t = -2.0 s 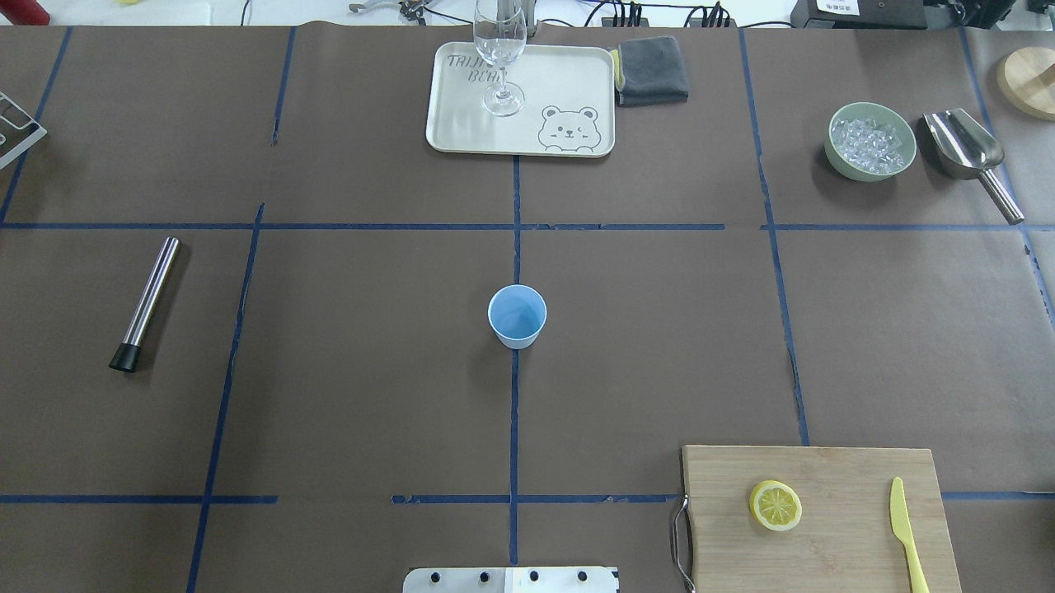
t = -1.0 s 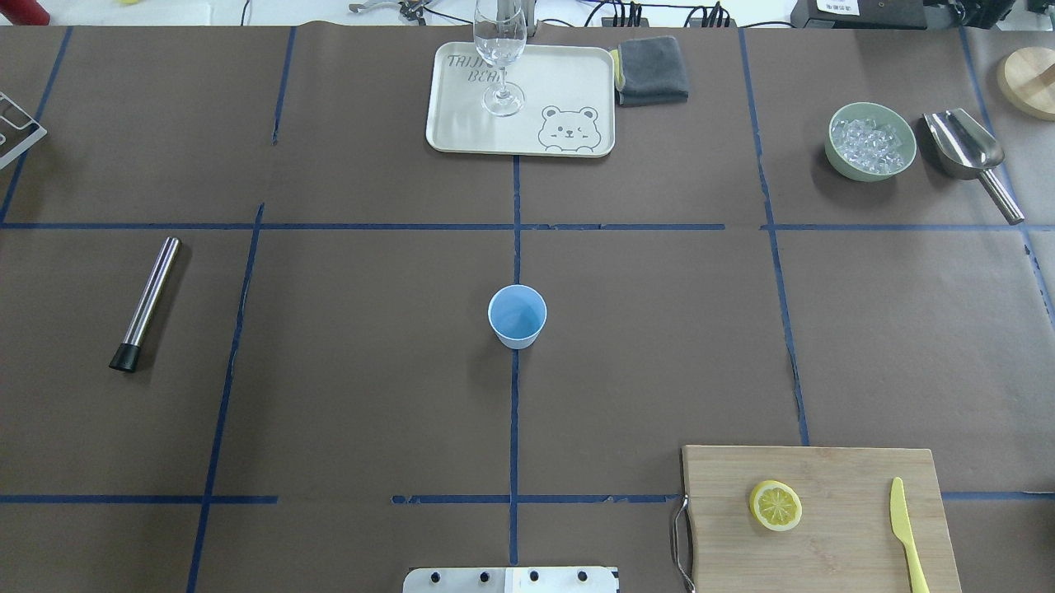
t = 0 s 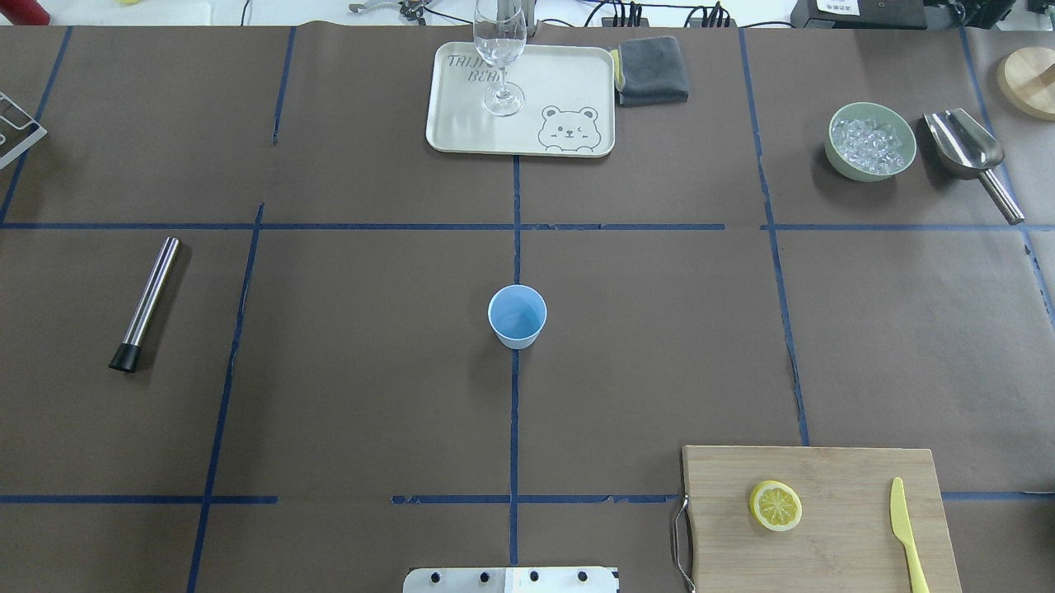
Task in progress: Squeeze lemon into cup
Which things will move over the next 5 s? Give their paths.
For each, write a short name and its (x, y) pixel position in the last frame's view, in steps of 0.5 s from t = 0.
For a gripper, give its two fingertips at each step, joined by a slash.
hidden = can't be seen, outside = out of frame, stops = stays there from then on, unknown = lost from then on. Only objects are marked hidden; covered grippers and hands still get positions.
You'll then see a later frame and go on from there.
robot's right gripper: outside (1040, 236)/outside (915, 268)/(972, 242) (787, 344)/(851, 325) (738, 422)/(804, 407) (735, 465)/(800, 451) (736, 490)/(801, 478) (742, 500)/(805, 489) (753, 499)/(813, 487) (750, 503)/(811, 490) (744, 506)/(806, 493)

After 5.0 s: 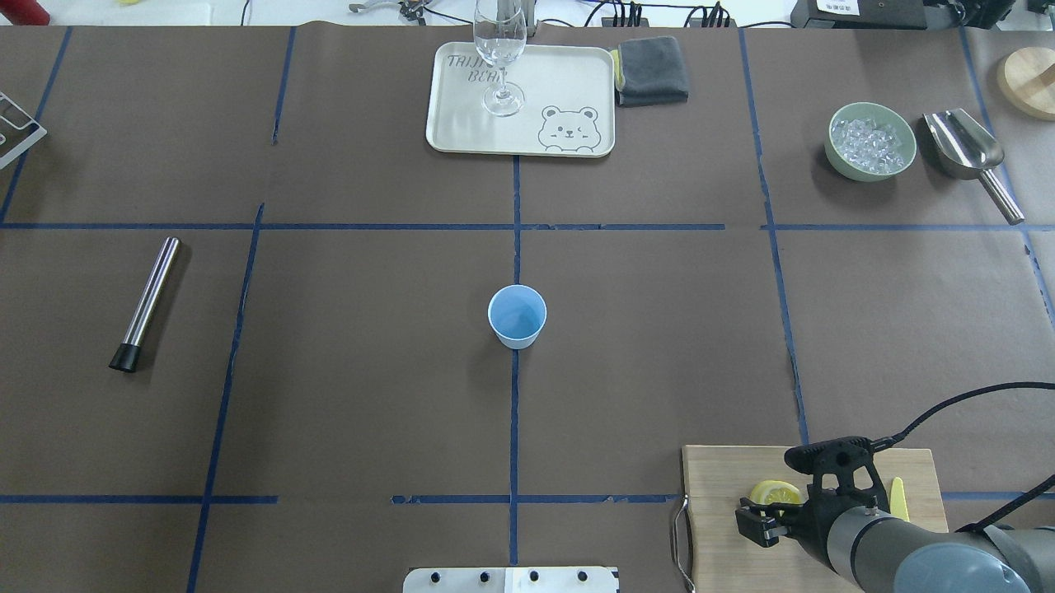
yellow lemon slice: (775, 504) (775, 502) (775, 499) (769, 490) (702, 463) (615, 408) (536, 315) (528, 308) (520, 302) (516, 305) (518, 321)
robot's right gripper: (744, 506)/(806, 493) (744, 506)/(801, 494) (748, 498)/(790, 490) (744, 490)/(789, 482) (678, 462)/(725, 457) (585, 402)/(638, 400) (514, 312)/(565, 311) (486, 276)/(532, 275) (493, 285)/(538, 284) (495, 297)/(539, 295) (486, 302)/(541, 299)

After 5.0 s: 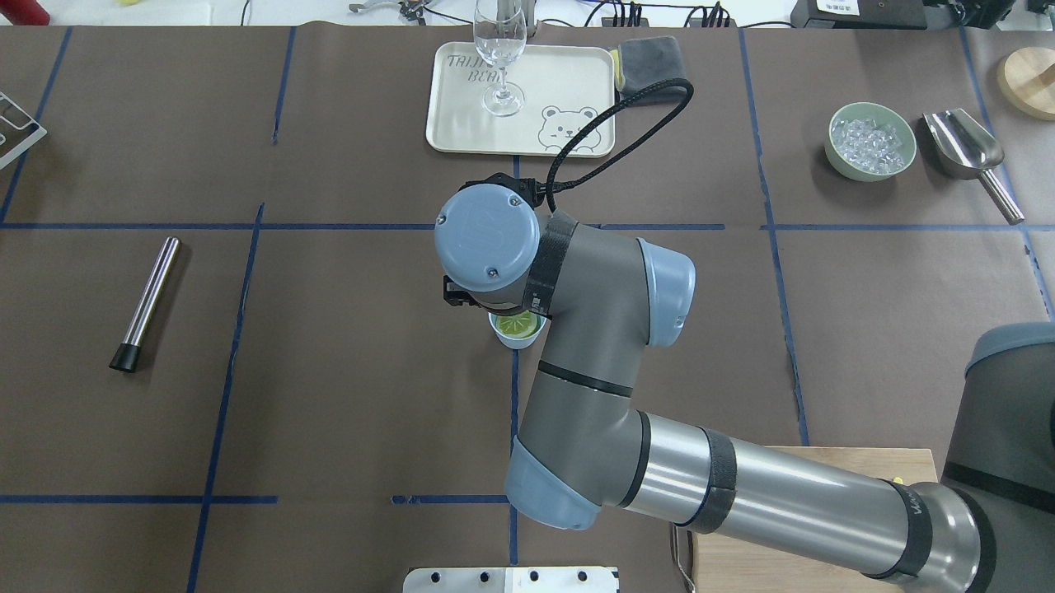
robot's left gripper: outside outside outside outside outside outside outside (33, 122)/(82, 153) (82, 175)/(133, 197) (121, 215)/(168, 228) (149, 234)/(183, 242)
robot's right gripper: (486, 302)/(541, 299) (480, 300)/(547, 296) (563, 257)/(629, 245) (785, 236)/(850, 212) (1028, 252)/outside outside outside outside stops

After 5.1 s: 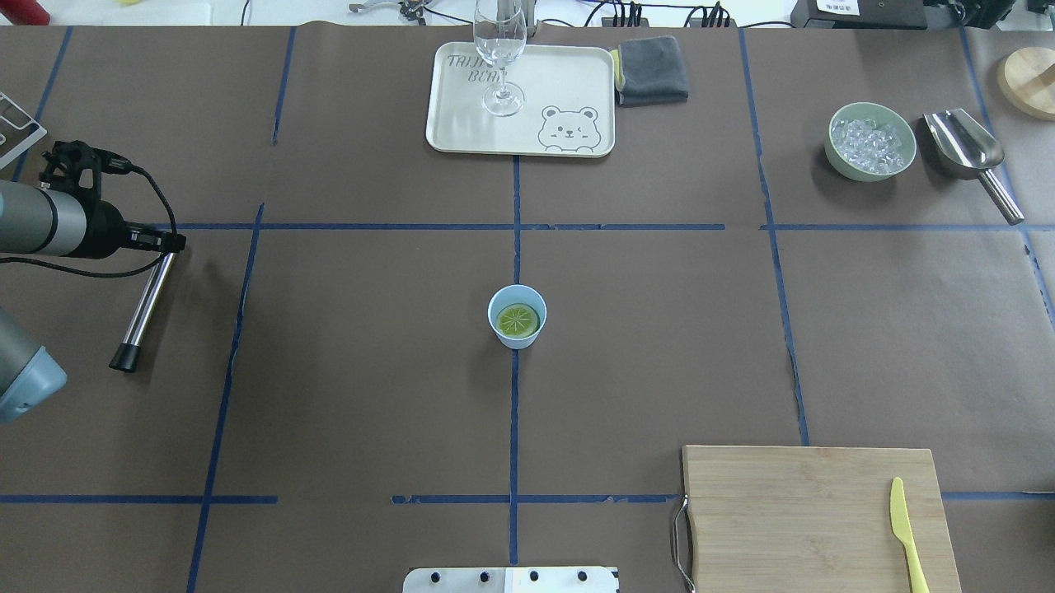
steel muddler with black tip: (145, 305) (145, 305) (145, 305) (145, 304) (148, 300) (183, 273) (240, 222) (304, 184) (382, 184) (455, 212) (524, 249)
robot's left gripper: (150, 235)/(183, 243) (152, 241)/(183, 248) (158, 245)/(185, 252) (160, 248)/(184, 254) (168, 248)/(184, 252) (213, 213)/(228, 219) (274, 158)/(287, 169) (327, 103)/(338, 119) (407, 113)/(416, 132) (486, 151)/(496, 171) (540, 192)/(552, 211)

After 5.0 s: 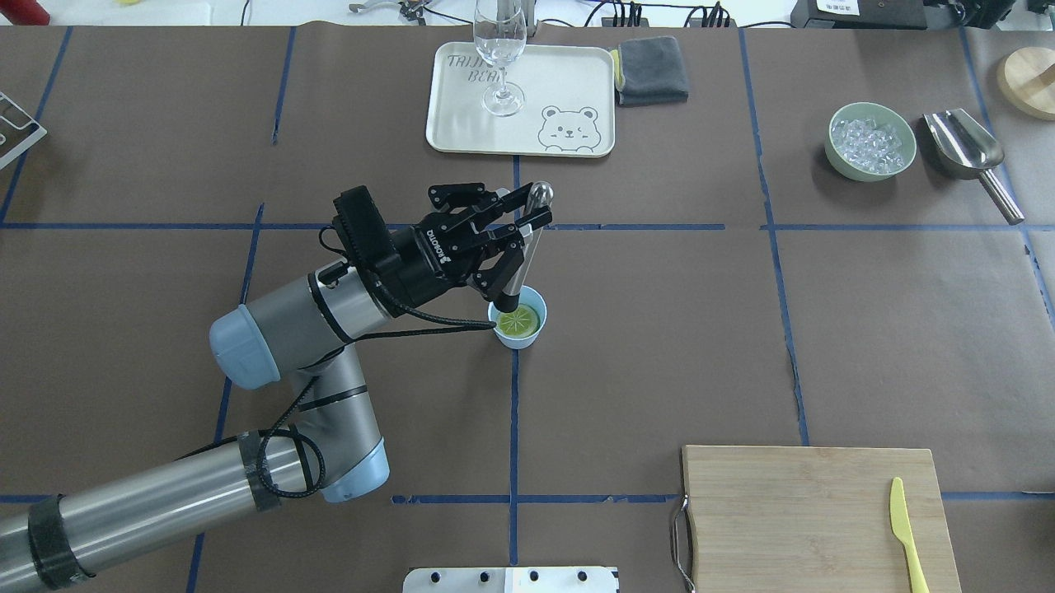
steel muddler with black tip: (524, 249) (526, 273) (523, 283) (525, 271) (526, 241) (496, 235) (413, 238) (291, 246) (200, 274) (179, 292) (169, 301)
robot's left gripper: (540, 192)/(552, 211) (545, 217)/(557, 235) (541, 239)/(553, 256) (546, 213)/(559, 230) (555, 171)/(570, 187) (528, 171)/(545, 185) (449, 177)/(465, 190) (299, 186)/(316, 198) (207, 218)/(226, 223) (180, 239)/(200, 244) (176, 243)/(202, 249)

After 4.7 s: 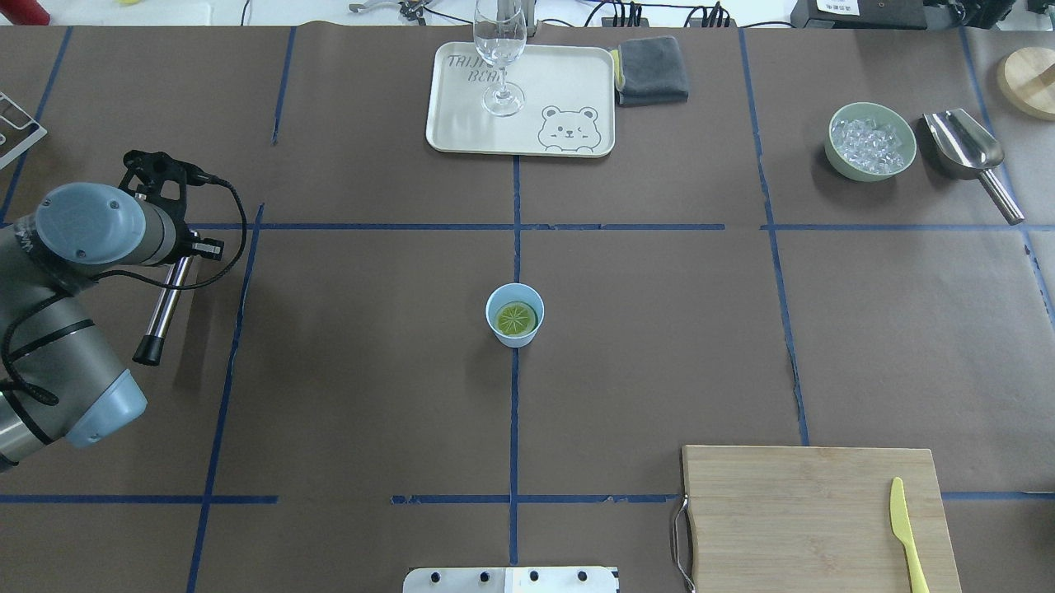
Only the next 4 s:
robot's left gripper: (180, 242)/(199, 246) (170, 239)/(210, 249) (123, 191)/(187, 215) outside outside outside outside outside outside

